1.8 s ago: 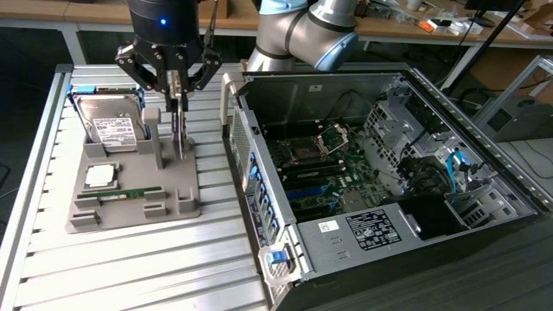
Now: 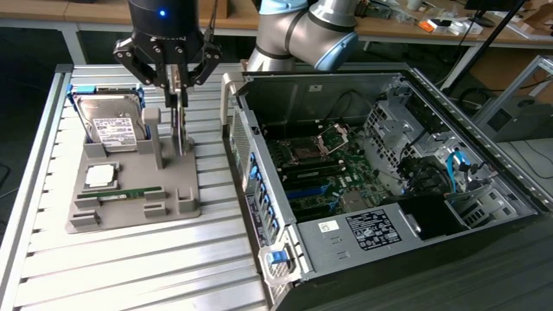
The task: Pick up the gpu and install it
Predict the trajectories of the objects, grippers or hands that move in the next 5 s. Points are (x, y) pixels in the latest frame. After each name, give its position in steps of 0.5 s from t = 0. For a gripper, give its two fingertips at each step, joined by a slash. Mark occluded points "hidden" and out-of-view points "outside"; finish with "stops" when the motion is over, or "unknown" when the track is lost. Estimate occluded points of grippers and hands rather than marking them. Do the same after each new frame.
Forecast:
gripper: (183, 102)/(171, 102) (183, 100)/(171, 100) (183, 99)/(171, 99) (182, 98)/(171, 98) (182, 97)/(171, 97) (182, 96)/(170, 96) (182, 95)/(170, 95) (182, 94)/(170, 94) stops

